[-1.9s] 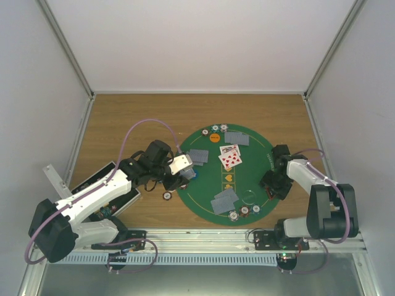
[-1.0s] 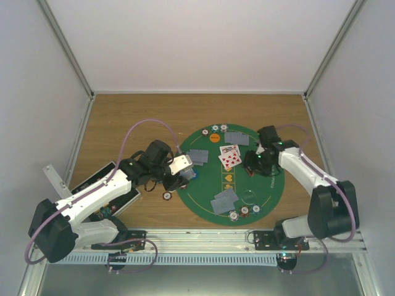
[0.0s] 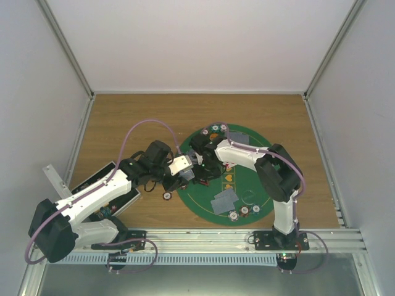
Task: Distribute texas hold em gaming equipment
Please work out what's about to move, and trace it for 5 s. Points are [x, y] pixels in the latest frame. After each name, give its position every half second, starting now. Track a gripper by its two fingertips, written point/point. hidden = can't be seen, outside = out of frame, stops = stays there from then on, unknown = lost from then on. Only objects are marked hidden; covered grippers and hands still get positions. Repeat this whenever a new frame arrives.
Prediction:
robot's left gripper: [182, 172]/[188, 183] [182, 172]/[188, 183] [182, 172]/[188, 183] [182, 172]/[188, 183] [182, 172]/[188, 183] [182, 172]/[188, 183] [183, 173]/[188, 184] [187, 177]/[192, 188] stops
robot's right gripper: [194, 183]/[207, 180] [194, 186]/[206, 182] [194, 186]/[206, 182] [192, 185]/[205, 180] [192, 184]/[204, 179] [187, 181]/[203, 174] [210, 172]/[228, 171] [196, 173]/[208, 171] [190, 180]/[201, 177] [191, 178]/[203, 176] [195, 176]/[203, 174]

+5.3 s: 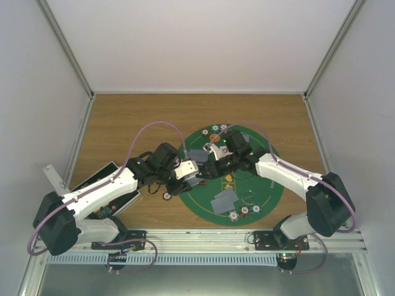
blue-backed playing card: [193, 179] [196, 179] [221, 163] [228, 170] [231, 169] [232, 165] stops
robot's right gripper: [197, 176]/[201, 174] [201, 174]/[201, 174] [226, 162]/[226, 162] [234, 169]/[234, 169] [237, 167]/[237, 167] [237, 163]/[237, 163] [238, 162]/[242, 162] [232, 156]/[246, 157] [197, 168]/[207, 165] [189, 179]/[199, 176] [191, 179]/[199, 176]

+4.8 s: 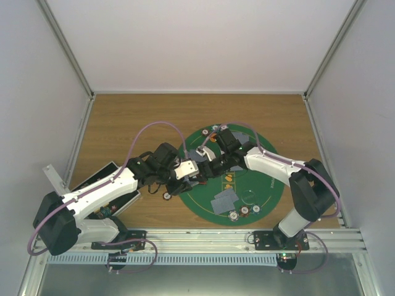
blue-backed playing card: [189, 181] [190, 181] [192, 180] [194, 180] [196, 180] [195, 180] [197, 180] [207, 176] [224, 171] [228, 171] [229, 171]
robot's right gripper: [190, 180]/[199, 177] [194, 177]/[202, 174] [197, 177]/[200, 176] [196, 177]/[199, 176] [195, 178]/[199, 177] [195, 178]/[198, 178] [197, 178]/[197, 178] [214, 168]/[214, 168] [230, 167]/[230, 167] [236, 167]/[236, 167] [235, 167]/[237, 167]

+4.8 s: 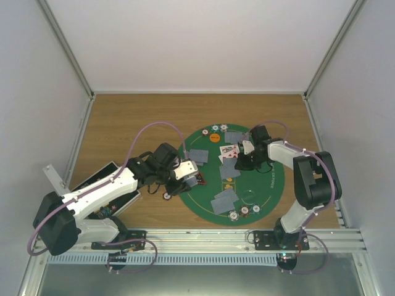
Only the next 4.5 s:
deck of blue-backed cards: [189, 181] [189, 181] [196, 170] [181, 192] [174, 208] [172, 212] stops
robot's left gripper: [186, 178]/[190, 189] [186, 178]/[190, 189] [192, 168]/[198, 177] [173, 189]/[183, 193] [171, 208]/[182, 210] [168, 210]/[181, 212] [163, 206]/[186, 209] [154, 165]/[177, 164] [113, 146]/[131, 137] [105, 147]/[124, 140]
robot's right gripper: [235, 168]/[236, 168] [234, 165]/[240, 165] [233, 157]/[247, 157] [236, 145]/[254, 146] [242, 138]/[263, 139] [244, 139]/[264, 141] [245, 139]/[266, 140] [255, 127]/[277, 130] [280, 136]/[302, 143] [287, 138]/[309, 146]

